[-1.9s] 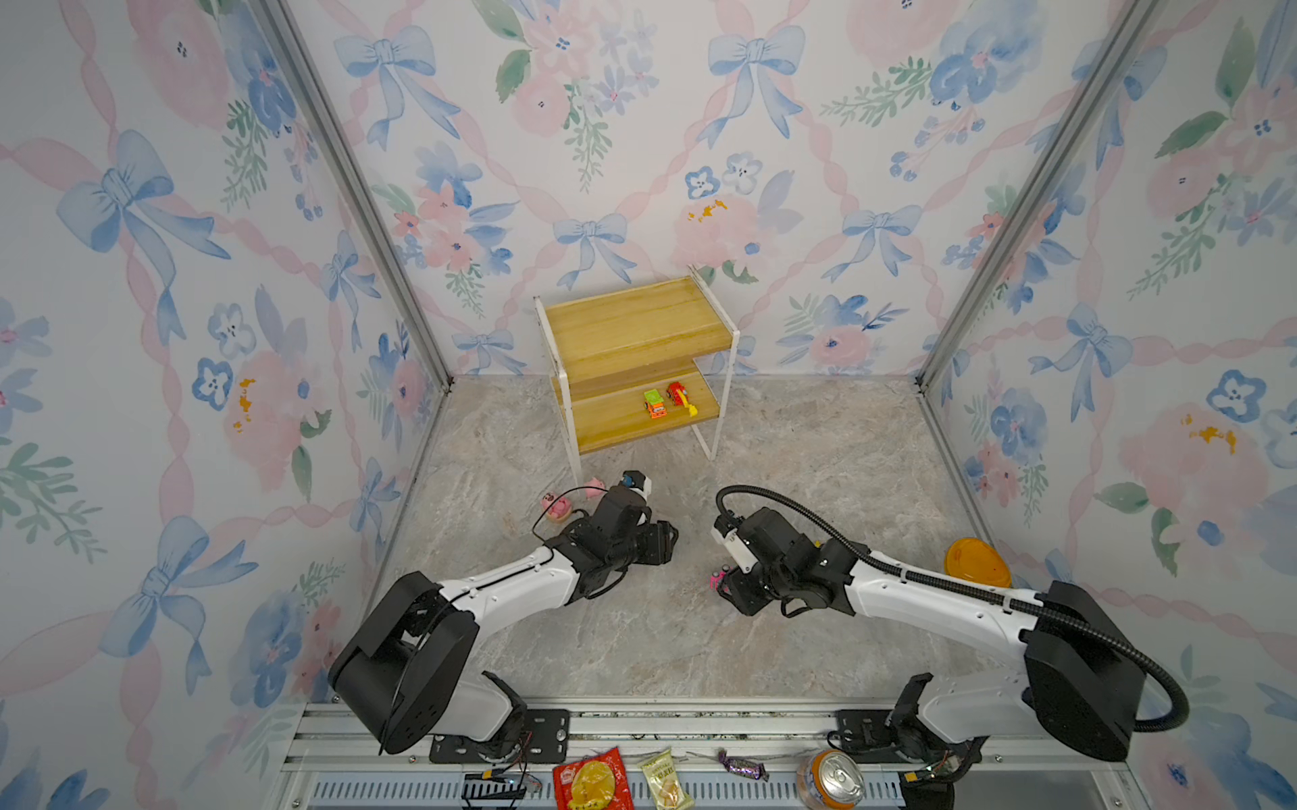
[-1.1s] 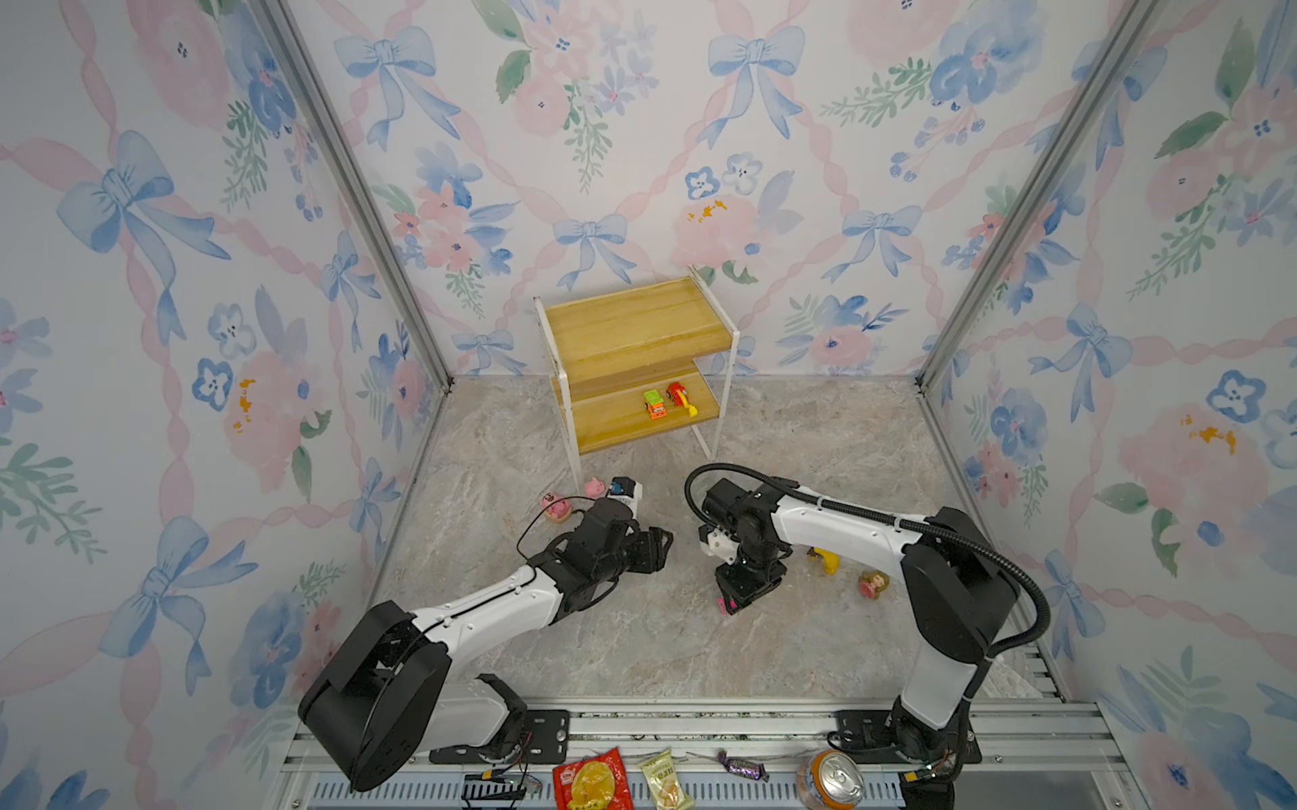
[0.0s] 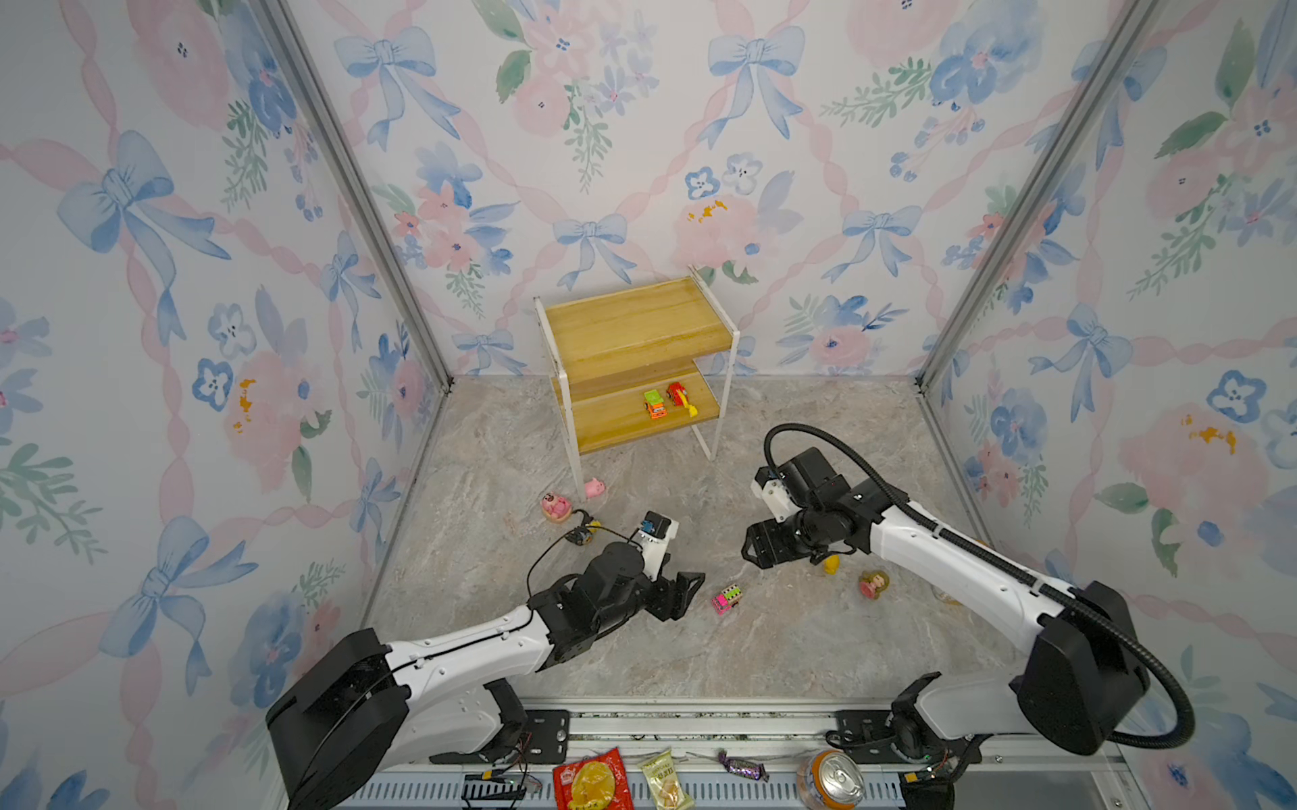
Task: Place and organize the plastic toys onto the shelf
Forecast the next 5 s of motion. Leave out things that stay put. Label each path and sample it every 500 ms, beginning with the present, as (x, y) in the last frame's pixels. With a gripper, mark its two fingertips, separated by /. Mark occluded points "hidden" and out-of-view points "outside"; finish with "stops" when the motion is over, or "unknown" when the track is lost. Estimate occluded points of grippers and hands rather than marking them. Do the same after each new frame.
pink and green toy truck: (727, 597) (727, 597) hidden hidden hidden hidden hidden hidden hidden (722, 537) hidden
robot's left gripper: (670, 557)/(703, 577) (718, 587)/(741, 620) (733, 583)/(752, 609) (725, 576)/(746, 601) (724, 575)/(742, 597) (727, 587)/(737, 599) (730, 550)/(740, 556) (723, 521)/(734, 524) (708, 517)/(738, 520) (694, 494)/(739, 501) (624, 523)/(672, 529)
robot's right gripper: (743, 556)/(776, 546) (766, 528)/(802, 523) (785, 519)/(822, 516) (785, 522)/(822, 519) (784, 521)/(820, 518) (783, 524)/(818, 521) (786, 524)/(822, 521) (797, 521)/(835, 520) (808, 517)/(848, 518) (798, 511)/(840, 510) (710, 539)/(754, 537)

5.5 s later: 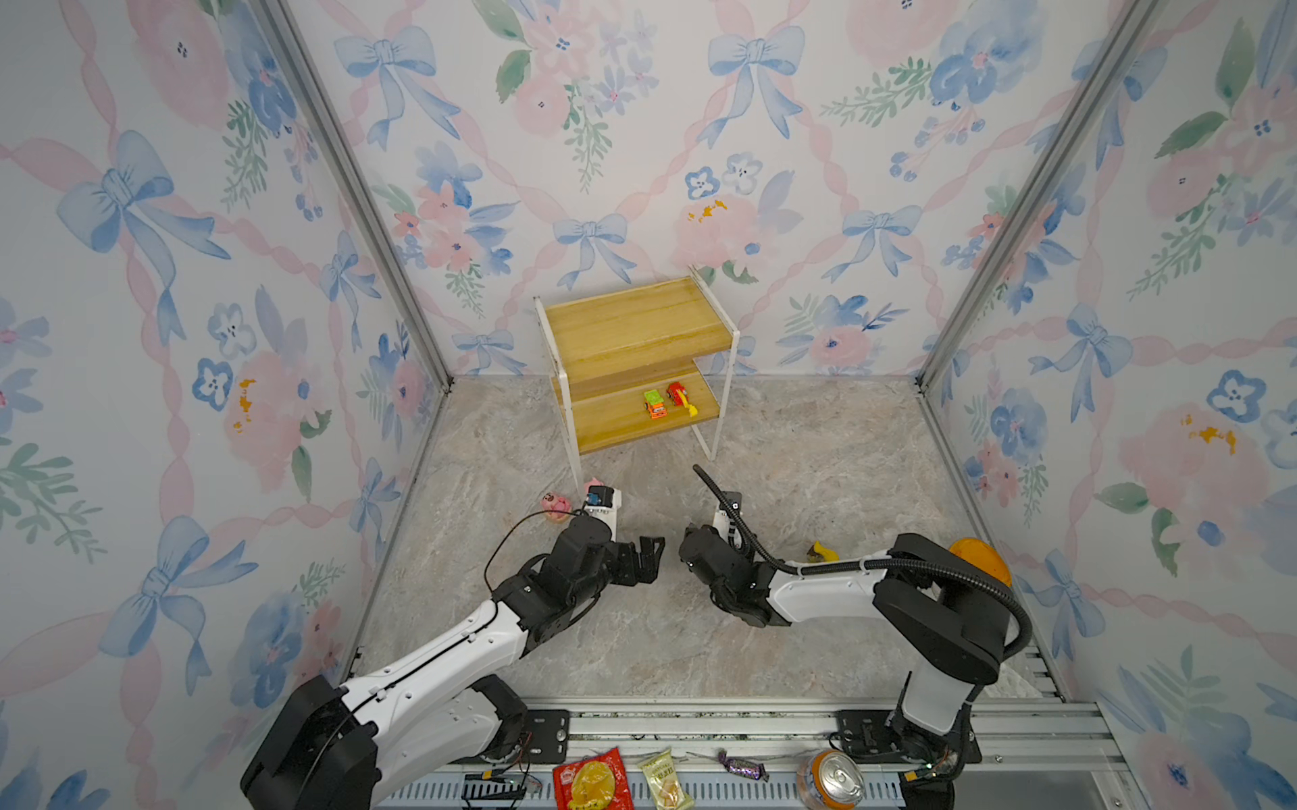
pink and green toy truck: hidden hidden hidden (711, 526) (687, 504) (653, 457) (641, 435) (629, 422) stops
robot's left gripper: (616, 538)/(663, 542) (614, 532)/(661, 535) (613, 532)/(659, 535) (613, 530)/(659, 532) (606, 516)/(655, 519) (542, 492)/(598, 491) (530, 500)/(587, 497) stops
robot's right gripper: (691, 526)/(731, 530) (701, 529)/(728, 531) (708, 530)/(725, 531) (707, 522)/(720, 520) (680, 511)/(691, 506) (643, 461)/(655, 456) (634, 443)/(647, 438) (623, 424)/(637, 420) (622, 421)/(637, 417) stops

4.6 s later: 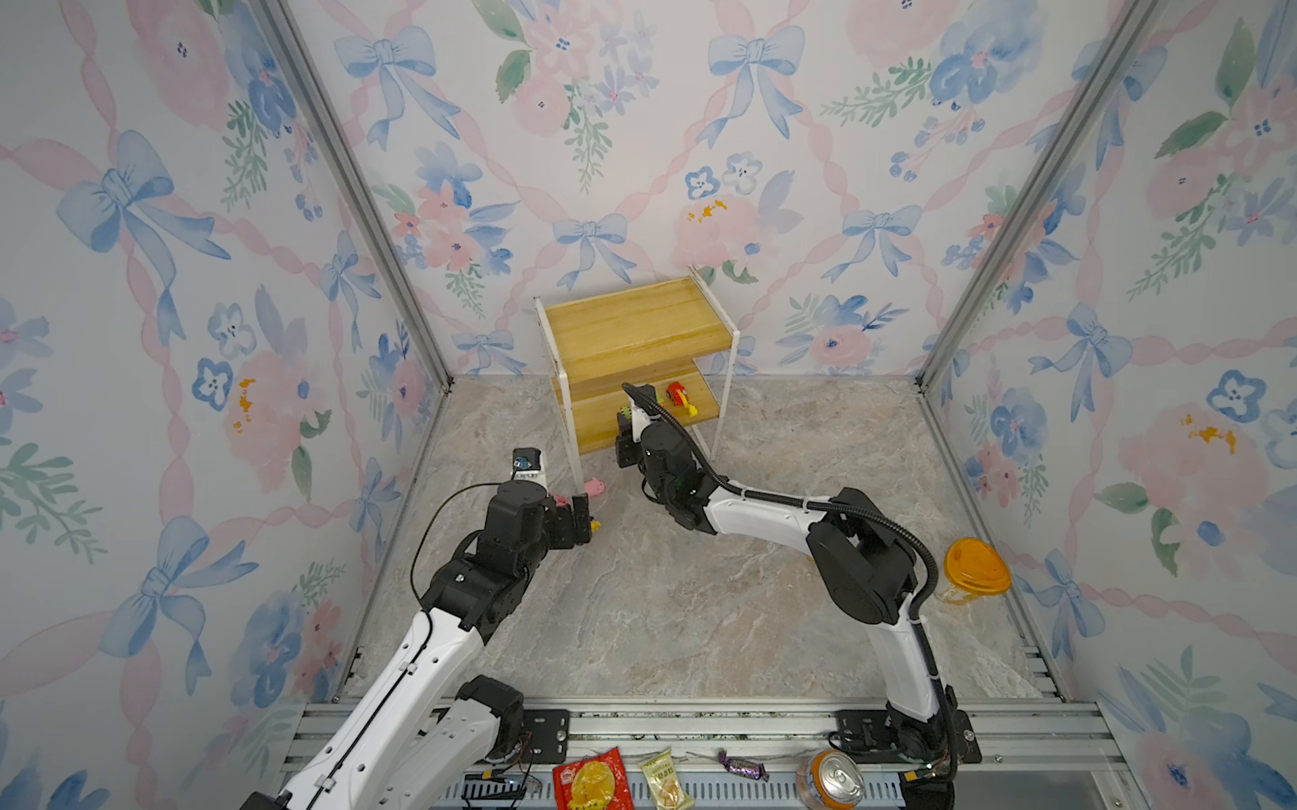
robot's left gripper: (530, 500)/(586, 498) (530, 500)/(586, 498) (530, 500)/(586, 498) (529, 500)/(585, 498) (529, 501)/(585, 499) (529, 501)/(585, 499) (529, 501)/(585, 499) (533, 503)/(589, 501) (593, 521)/(646, 533) (650, 542)/(701, 565) (665, 547)/(715, 572)
robot's right gripper: (619, 414)/(635, 410) (615, 412)/(637, 407) (618, 405)/(651, 397) (642, 423)/(657, 419) (631, 433)/(641, 431) (625, 430)/(634, 428) (635, 435)/(646, 433) (694, 455)/(707, 453) (791, 497)/(818, 505) (874, 546)/(905, 577) (877, 566)/(902, 602)

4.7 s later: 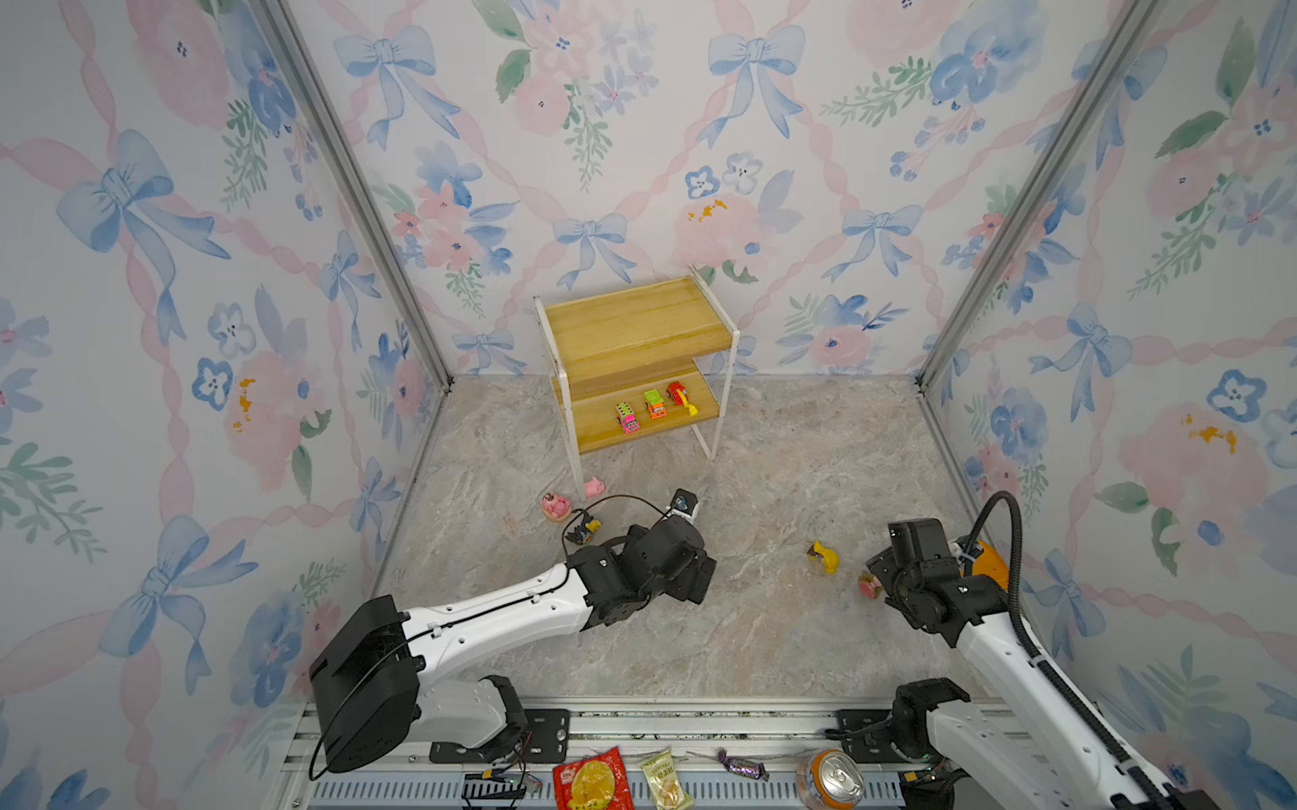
round pink and olive toy figure: (873, 583) (872, 583) (870, 582) (867, 580) (864, 582) (860, 587) (828, 573) (756, 558) (727, 563) stops
robot's left gripper: (657, 541)/(708, 565) (670, 549)/(717, 578) (675, 548)/(722, 577) (677, 548)/(724, 578) (679, 549)/(725, 579) (680, 547)/(727, 577) (676, 540)/(723, 568) (637, 518)/(688, 533) (617, 518)/(668, 527) (607, 512)/(658, 519) (594, 508)/(646, 512)
robot's right gripper: (883, 561)/(910, 596) (872, 564)/(897, 599) (871, 557)/(891, 583) (866, 560)/(883, 583) (864, 564)/(878, 583) (860, 574)/(873, 589) (830, 559)/(845, 568) (744, 540)/(760, 539) (710, 553)/(725, 550) (706, 563)/(724, 558) (712, 566)/(734, 556)

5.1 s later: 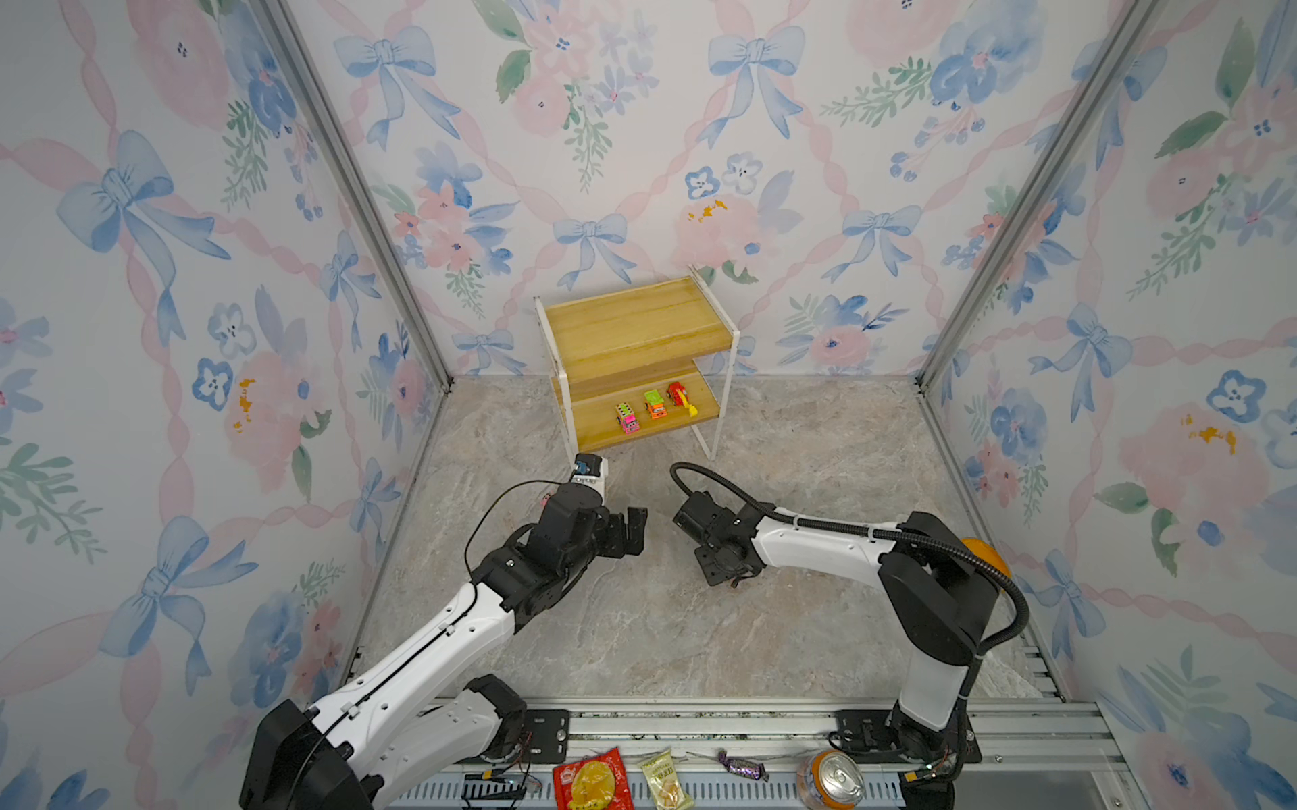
round pink and olive toy figure: (730, 573) hidden (740, 571) (740, 571) hidden hidden (670, 495) (628, 454) (610, 434) (598, 424) (588, 419)
robot's left gripper: (593, 508)/(646, 512) (593, 508)/(645, 512) (595, 507)/(647, 512) (596, 507)/(648, 511) (596, 506)/(648, 511) (589, 500)/(642, 504) (522, 480)/(577, 472) (497, 491)/(551, 476) stops
robot's right gripper: (713, 567)/(734, 557) (713, 567)/(735, 558) (708, 560)/(728, 551) (714, 565)/(733, 556) (715, 566)/(728, 558) (703, 536)/(718, 527) (662, 487)/(678, 478) (617, 455)/(635, 447) (599, 428)/(617, 422) (589, 419)/(608, 414) (579, 415)/(597, 411)

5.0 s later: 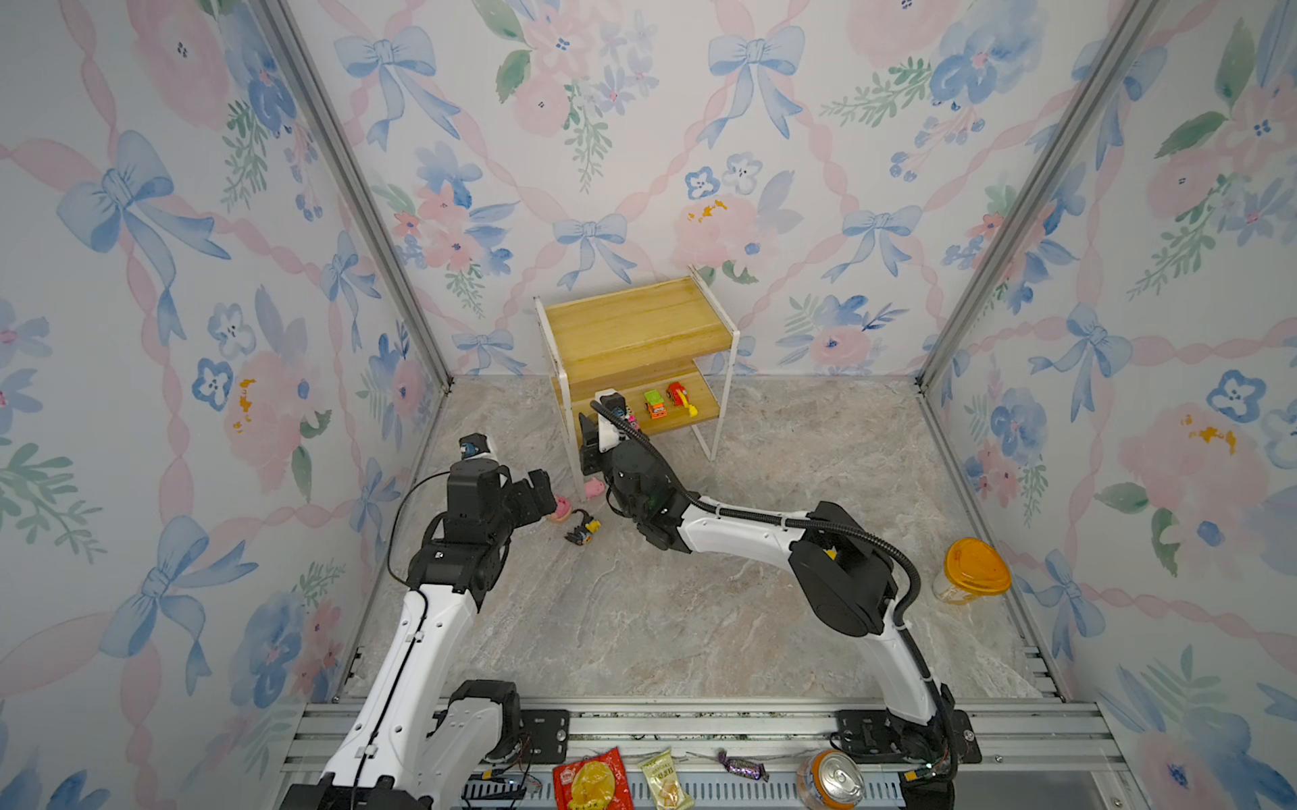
robot's left gripper: (495, 494)/(546, 476) (496, 494)/(548, 477) (498, 495)/(549, 478) (499, 494)/(550, 477) (499, 493)/(550, 476) (499, 492)/(550, 475) (500, 493)/(551, 476) (501, 493)/(552, 476) (500, 493)/(550, 476) (514, 467)/(551, 445) (518, 440)/(534, 420)
robot's right gripper: (579, 415)/(597, 411) (573, 418)/(592, 413) (572, 415)/(590, 410) (574, 414)/(592, 410) (571, 414)/(595, 409) (570, 413)/(596, 407) (572, 411)/(601, 404) (580, 405)/(611, 399) (600, 415)/(626, 407) (640, 437)/(661, 428) (626, 456)/(643, 445)

